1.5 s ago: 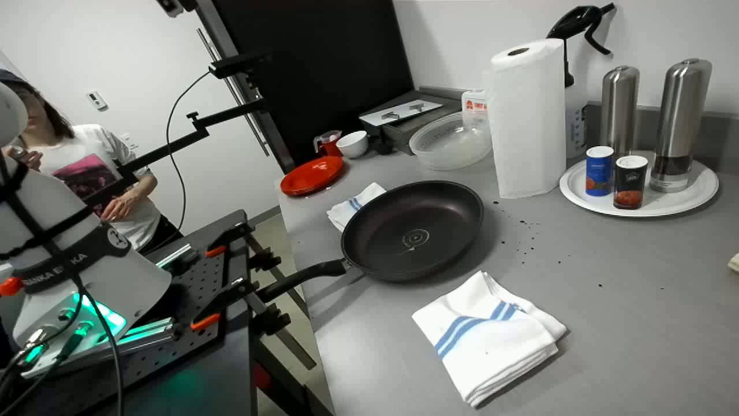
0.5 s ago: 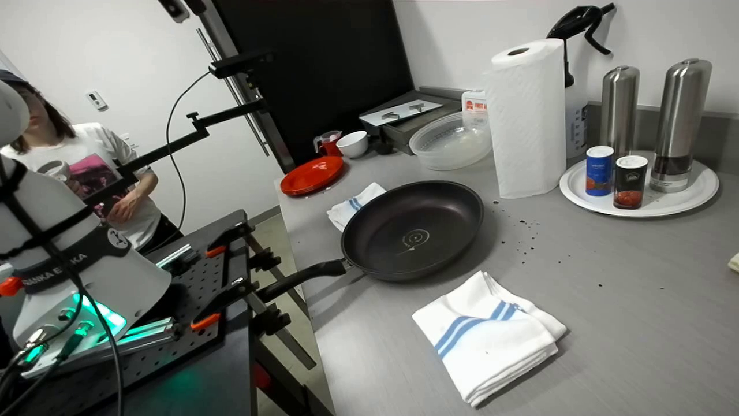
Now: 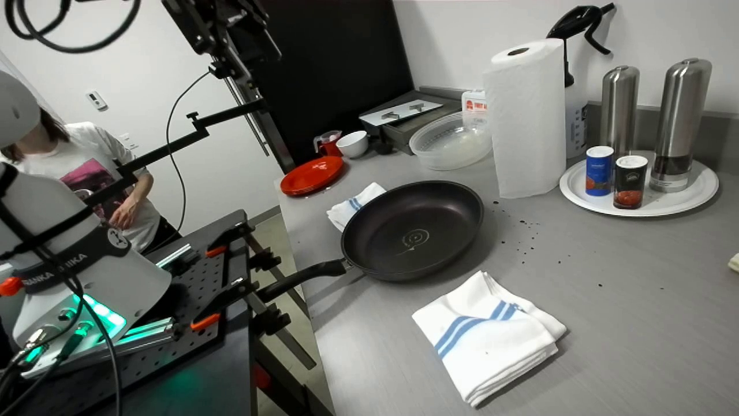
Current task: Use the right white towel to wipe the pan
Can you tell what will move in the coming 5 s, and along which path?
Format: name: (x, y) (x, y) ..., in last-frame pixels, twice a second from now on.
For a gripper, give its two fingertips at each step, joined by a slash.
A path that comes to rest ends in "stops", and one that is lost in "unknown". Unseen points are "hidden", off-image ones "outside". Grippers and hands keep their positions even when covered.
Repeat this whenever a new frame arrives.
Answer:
gripper: (250, 79)/(278, 60) (314, 132)/(346, 104) (385, 174)/(416, 136) (425, 231)/(456, 185) (437, 275)/(465, 228) (445, 305)/(469, 257) (459, 328)/(480, 279) (462, 339)/(481, 293) (461, 358)/(479, 313) (474, 356)/(485, 327) (483, 348)/(486, 338)

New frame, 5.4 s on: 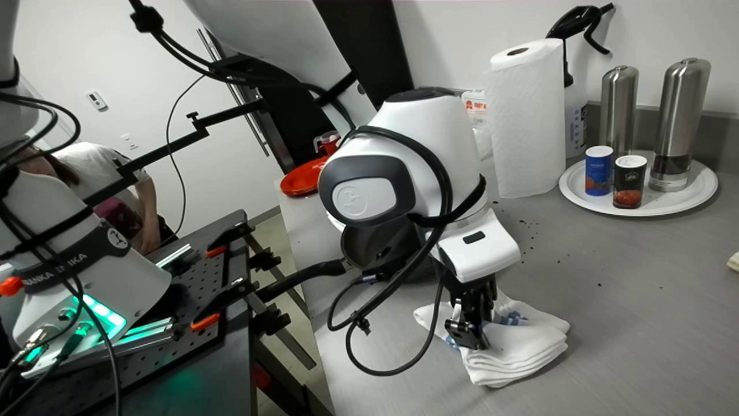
white towel with blue stripes: (497, 335) (498, 335) (498, 336) (503, 330) (509, 321) (501, 285) (477, 221) (453, 157) (433, 164) (415, 188) (396, 212)
gripper: (482, 349)/(487, 337) (482, 350)/(488, 334) (481, 352)/(489, 330) (481, 351)/(489, 330) (495, 336)/(497, 330) (509, 295)/(511, 289) (520, 211)/(521, 205) (461, 150)/(462, 146) (410, 156)/(410, 153) (392, 192)/(392, 189) (400, 215)/(399, 213)

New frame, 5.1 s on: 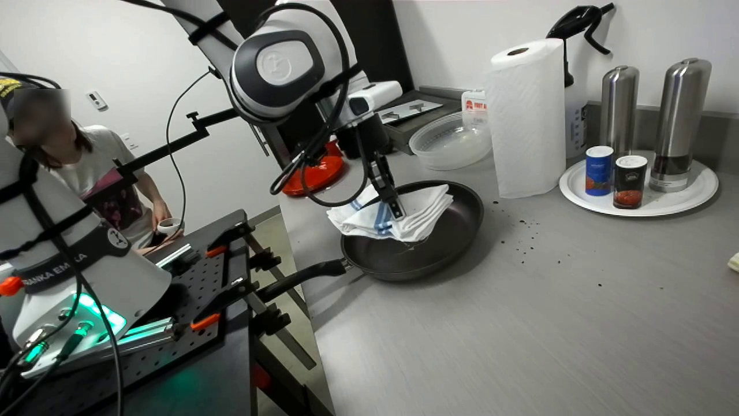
white towel with blue stripes: (394, 215) (419, 222) (445, 229) (456, 241) (456, 241) (455, 242) (449, 243) (445, 246) (441, 248) (434, 250) (426, 243)
gripper: (402, 217)/(401, 215) (424, 225)/(423, 224) (446, 231)/(446, 229) (458, 243)/(457, 241) (456, 242)/(456, 240) (455, 243)/(454, 241) (448, 246)/(448, 244) (446, 252)/(446, 249) (446, 257)/(446, 254) (433, 265)/(433, 262) (428, 254)/(428, 251)

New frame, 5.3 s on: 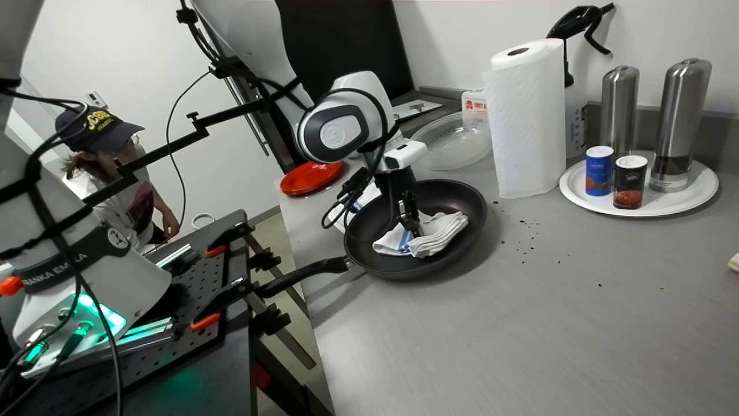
white towel with blue stripes: (421, 235) (406, 221) (399, 216) (396, 210) (399, 200) (414, 187) (445, 167) (471, 175) (482, 240) (482, 296) (478, 325)
gripper: (421, 241)/(421, 239) (404, 226)/(404, 224) (398, 223)/(399, 220) (395, 217)/(395, 214) (393, 205)/(394, 202) (411, 187)/(412, 184) (442, 154)/(443, 150) (469, 171)/(470, 166) (470, 244)/(471, 238) (478, 293)/(480, 286) (468, 325)/(470, 319)

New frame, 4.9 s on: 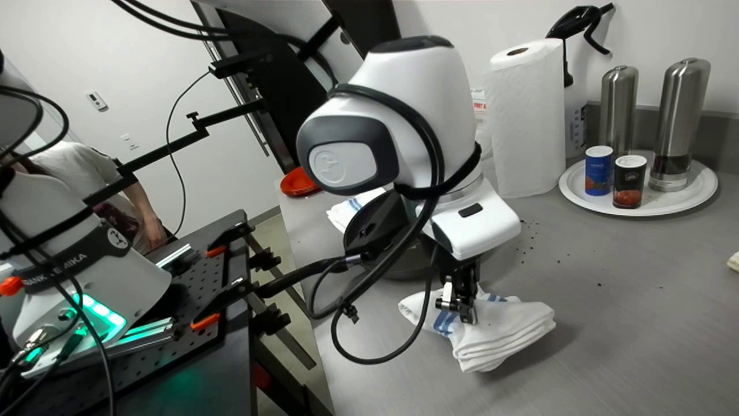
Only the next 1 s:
gripper: (470, 322)/(472, 316) (468, 329)/(472, 314) (466, 292)/(474, 254)

